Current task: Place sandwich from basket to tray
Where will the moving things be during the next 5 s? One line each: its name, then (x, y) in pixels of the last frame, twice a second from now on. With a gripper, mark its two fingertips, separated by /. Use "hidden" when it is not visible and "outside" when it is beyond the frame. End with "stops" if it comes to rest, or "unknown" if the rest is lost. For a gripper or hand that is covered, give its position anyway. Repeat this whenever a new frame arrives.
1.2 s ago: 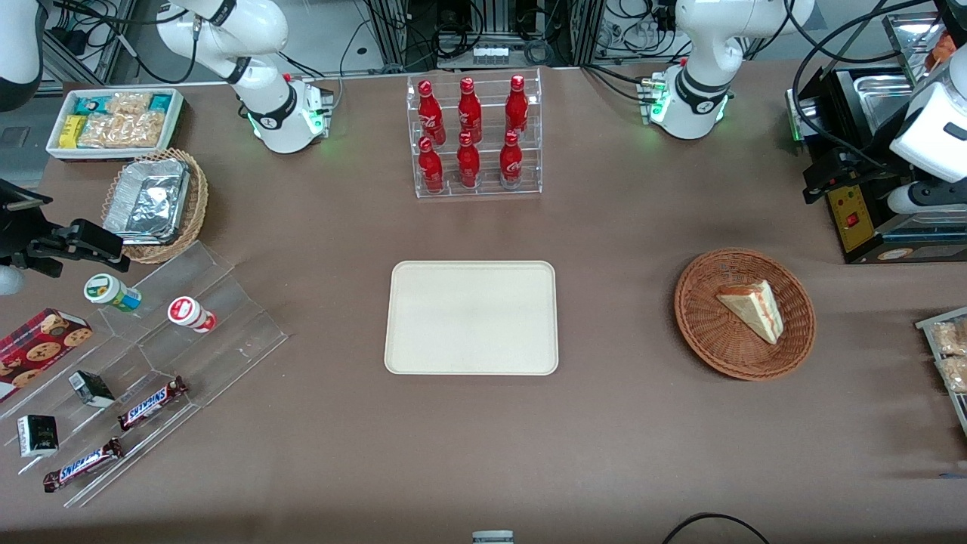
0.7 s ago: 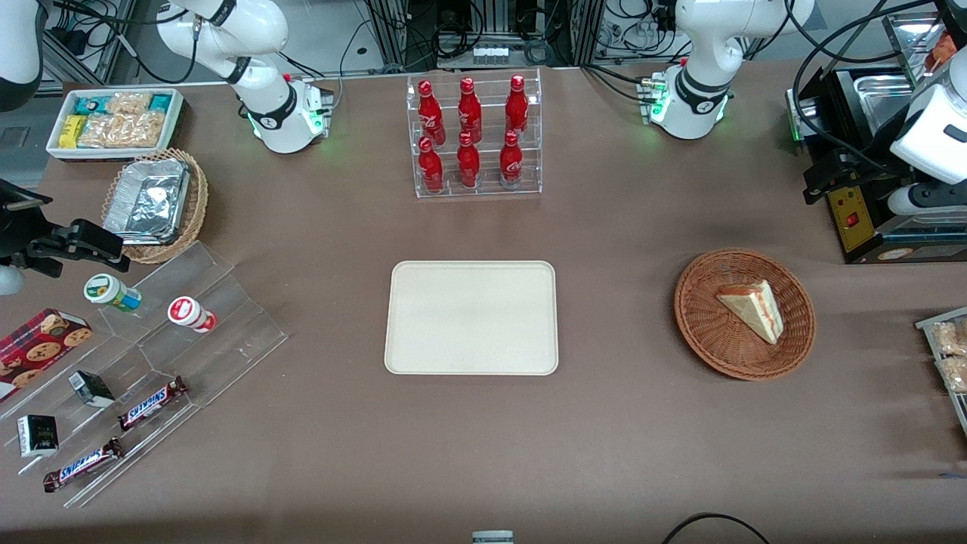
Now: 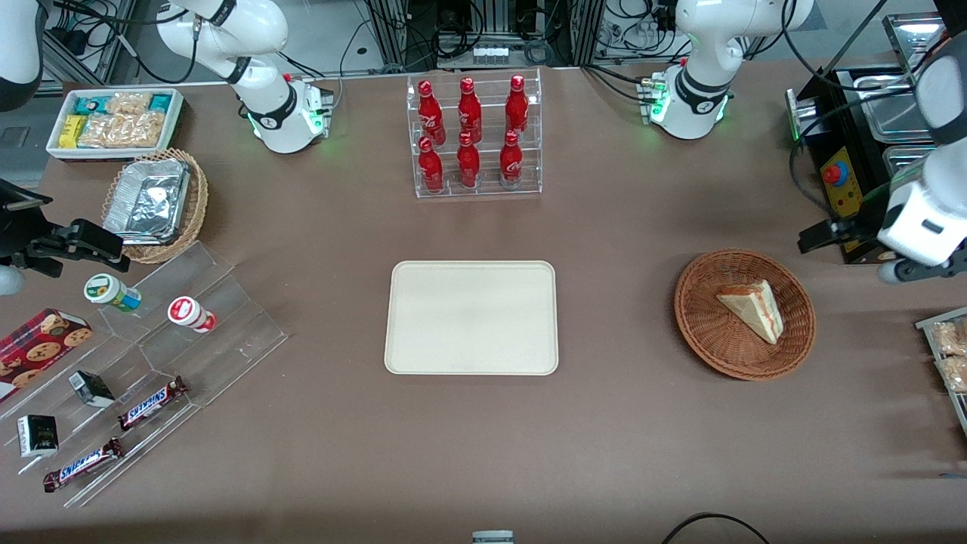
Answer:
triangular sandwich: (754, 310) (754, 310) (754, 310) (754, 310) (756, 312) (760, 315) (729, 312) (658, 312) (582, 315) (532, 316) (517, 314)
gripper: (803, 247)/(856, 236) (781, 275)/(823, 256) (763, 297)/(797, 274) (752, 311)/(780, 285) (738, 314)/(763, 290) (746, 310)/(756, 300) (747, 300)/(761, 290) (637, 294)/(654, 289) (560, 294)/(578, 292) (524, 302)/(542, 302) (510, 303)/(528, 304)

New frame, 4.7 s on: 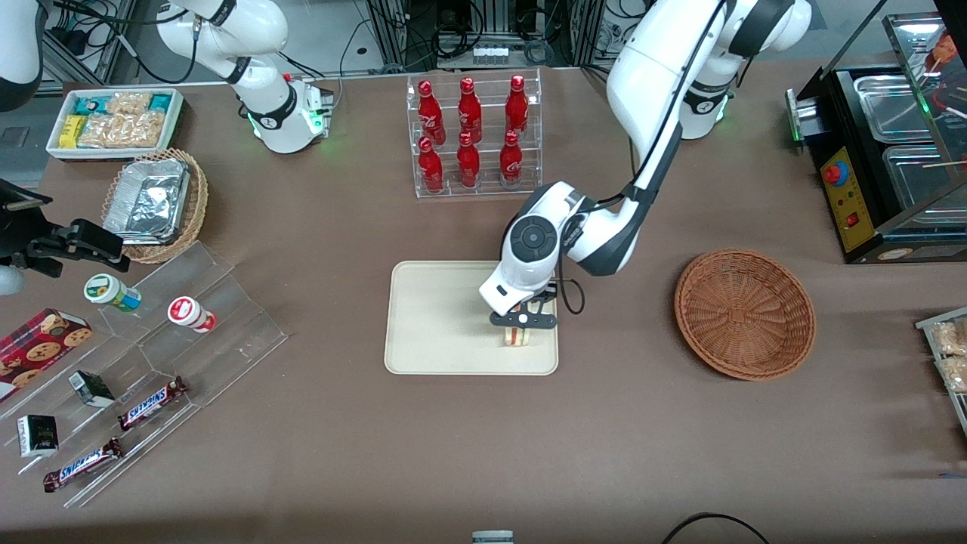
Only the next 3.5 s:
gripper: (511, 301)/(529, 302) (509, 304)/(530, 304) (505, 301)/(547, 299) (594, 301)/(641, 293) (736, 270)/(787, 263) (812, 239)/(866, 233) (826, 221)/(886, 215) (831, 205)/(893, 198)

